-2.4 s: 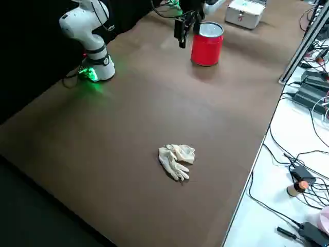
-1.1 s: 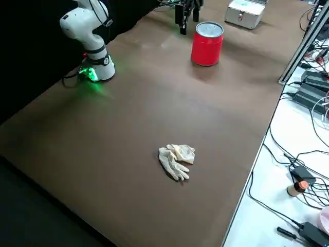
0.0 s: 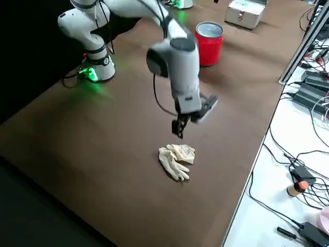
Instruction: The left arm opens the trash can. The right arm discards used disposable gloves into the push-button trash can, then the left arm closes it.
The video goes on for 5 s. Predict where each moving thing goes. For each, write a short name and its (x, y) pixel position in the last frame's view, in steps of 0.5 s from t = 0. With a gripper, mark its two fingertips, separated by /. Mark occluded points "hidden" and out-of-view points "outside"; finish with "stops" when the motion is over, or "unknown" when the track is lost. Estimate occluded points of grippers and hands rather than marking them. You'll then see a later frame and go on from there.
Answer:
white disposable gloves: (176, 160) (176, 160) (176, 160) (176, 160) (176, 161) (176, 161) (176, 162) (175, 163) (179, 154) (187, 131) (195, 108)
red trash can's grey lid: (209, 29) (209, 29) (209, 29) (209, 29) (209, 30) (209, 29) (210, 26) (211, 23) (211, 22) hidden hidden
robot's left gripper: (216, 0)/(216, 0) (213, 15)/(213, 15) (209, 28)/(209, 28) (208, 30)/(208, 30) (207, 32)/(207, 32) (207, 32)/(207, 32) (210, 22)/(211, 22) (224, 0)/outside outside outside outside
robot's right gripper: (181, 135)/(193, 121) (174, 153)/(185, 139) (168, 158)/(180, 145) (163, 166)/(176, 154) (168, 165)/(181, 153) (168, 165)/(182, 153) (167, 165)/(179, 155) (171, 163)/(175, 159) (174, 159)/(174, 159) (178, 141)/(179, 141) (195, 96)/(195, 95)

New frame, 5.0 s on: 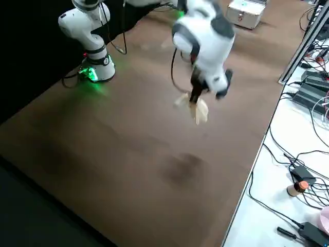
white disposable gloves: (195, 108) (198, 78) (201, 49) (203, 22) (204, 24) (206, 27) (206, 27) (207, 29) (209, 31) stops
robot's right gripper: (195, 96)/(195, 95) (206, 48)/(207, 48) (206, 26)/(206, 26) (203, 14)/(203, 14) (203, 9)/(203, 9) (206, 22)/(206, 22) (207, 25)/(207, 25) (210, 21)/(210, 21) (210, 28)/(211, 27) stops

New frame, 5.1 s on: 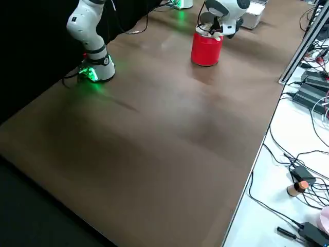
robot's left gripper: outside outside outside outside outside outside (220, 10)/(220, 10) (220, 14)/(220, 14) (224, 7)/(224, 7) (219, 7)/(219, 7) (217, 11)/(217, 11)
robot's right gripper: (211, 30)/(212, 30) (211, 31)/(212, 29) (209, 35)/(216, 24) (210, 36)/(219, 23) (211, 35)/(221, 21) (207, 44)/(218, 29) (202, 38)/(212, 23) (199, 24)/(208, 12) (189, 33)/(201, 21) (186, 36)/(198, 24) (186, 35)/(198, 23)

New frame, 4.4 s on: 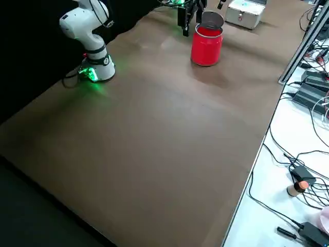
red trash can's grey lid: (211, 20) (211, 20) (211, 22) (211, 24) (210, 25) (210, 26) (209, 28) stops
robot's left gripper: (220, 6)/(220, 6) (217, 10)/(217, 10) (217, 13)/(217, 13) (214, 17)/(214, 17) (211, 21)/(211, 21) (210, 25)/(210, 25) (209, 27)/(209, 27) (209, 28)/(209, 28) stops
robot's right gripper: (186, 36)/(198, 24) (186, 35)/(198, 23) (185, 34)/(196, 23) (184, 29)/(197, 17) (175, 32)/(189, 21) (171, 33)/(185, 22) stops

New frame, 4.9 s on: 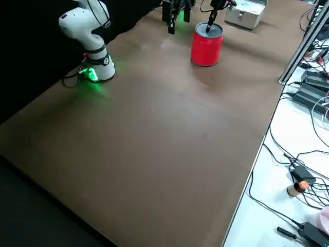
robot's left gripper: (208, 29)/(208, 29) (208, 30)/(208, 30) (208, 30)/(208, 30) (208, 30)/(208, 30) (208, 30)/(208, 30) (208, 30)/(208, 30) (208, 30)/(208, 30) (208, 27)/(209, 27) (214, 21)/(214, 20) (237, 1)/outside outside

